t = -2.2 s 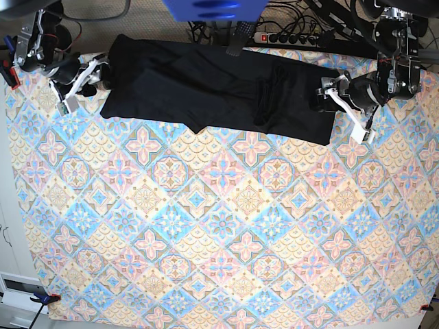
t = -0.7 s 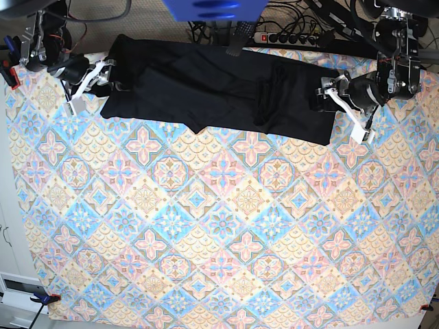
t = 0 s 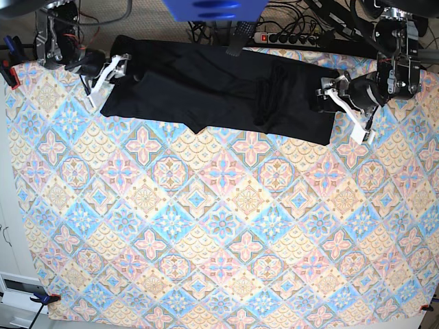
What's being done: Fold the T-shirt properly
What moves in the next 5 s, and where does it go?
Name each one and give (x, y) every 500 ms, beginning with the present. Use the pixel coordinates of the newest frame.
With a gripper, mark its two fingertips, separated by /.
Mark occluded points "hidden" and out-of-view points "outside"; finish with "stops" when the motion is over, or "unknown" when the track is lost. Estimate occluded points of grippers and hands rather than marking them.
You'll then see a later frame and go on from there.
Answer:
black T-shirt: (219, 90) (217, 98) (202, 105) (183, 111) (193, 111) (209, 110) (226, 109) (232, 112) (232, 112) (232, 111) (230, 108)
robot's left gripper: (339, 104)/(316, 100) (339, 104)/(317, 100) (348, 110)/(326, 108) (350, 110)/(328, 108) (333, 103)/(326, 103) (305, 91)/(298, 90) (296, 98)/(289, 97) (297, 98)/(291, 98) (311, 88)/(304, 87) (298, 105)/(291, 105) (264, 101)/(257, 101)
robot's right gripper: (151, 62)/(134, 67) (141, 73)/(140, 74) (100, 91)/(99, 92) (91, 107)/(90, 107) (144, 111)/(143, 112) (210, 109)/(209, 111) (232, 106)/(230, 117) (239, 112)/(238, 125) (202, 148)/(197, 160) (193, 149)/(187, 159) (211, 147)/(206, 156)

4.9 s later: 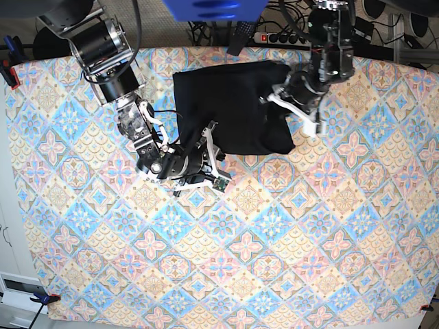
black T-shirt: (232, 110) (224, 102) (223, 104) (223, 106) (227, 119) (246, 149) (246, 149) (244, 152) (241, 152) stops
robot's left gripper: (277, 112)/(270, 113) (286, 83)/(279, 81) (245, 69)/(238, 66) (240, 71)/(234, 67) (253, 98)/(247, 95) (272, 126)/(267, 122) (322, 124)/(316, 122) (313, 136)/(307, 136) (296, 168)/(290, 167) (298, 188)/(292, 188) (243, 158)/(237, 157)
robot's right gripper: (213, 150)/(208, 160) (208, 143)/(204, 151) (198, 155)/(197, 157) (186, 153)/(185, 155) (152, 137)/(151, 138) (141, 132)/(141, 134) (152, 167)/(151, 168) (185, 153)/(184, 155) (192, 127)/(191, 128) (157, 155)/(156, 156) (163, 154)/(162, 155)

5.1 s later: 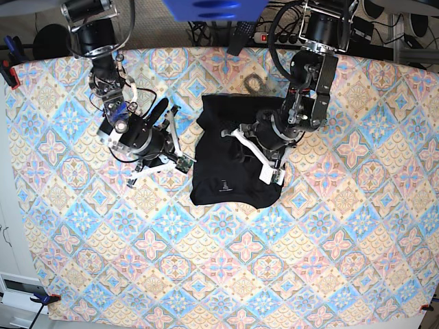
black T-shirt: (239, 151) (242, 150) (243, 149) (242, 149) (242, 149) (242, 149) (225, 156) (182, 171) (143, 182) (129, 186) (122, 187)
robot's left gripper: (243, 154)/(237, 153) (270, 146)/(264, 144) (318, 163)/(312, 163) (357, 124)/(352, 126) (364, 122)/(358, 123) (364, 117)/(358, 119) (364, 118)/(358, 119) (364, 118)/(358, 119) (364, 119)/(358, 120) (364, 121)/(358, 122) (364, 115)/(358, 116)
robot's right gripper: (163, 154)/(162, 155) (163, 154)/(162, 155) (171, 142)/(170, 144) (252, 122)/(251, 124) (259, 112)/(258, 113) (257, 112)/(256, 114) (245, 116)/(245, 118) (196, 138)/(195, 139) (145, 145)/(144, 146) (140, 148)/(139, 149) (107, 139)/(106, 139)

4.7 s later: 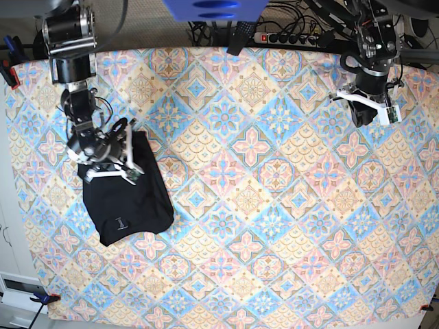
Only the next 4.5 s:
black T-shirt: (124, 188) (120, 186) (120, 186) (122, 188) (128, 197) stops
robot's left gripper: (364, 120)/(358, 121) (364, 115)/(357, 116) (364, 115)/(357, 116) (364, 115)/(357, 116) (364, 113)/(357, 114) (363, 104)/(356, 104) (357, 46)/(353, 46) outside outside (303, 1)/(301, 0)
robot's right gripper: (121, 150)/(120, 152) (100, 140)/(100, 140) (104, 121)/(103, 121) (118, 124)/(118, 124) (145, 135)/(145, 135) (145, 126)/(144, 126) (88, 72)/(87, 73) outside outside outside

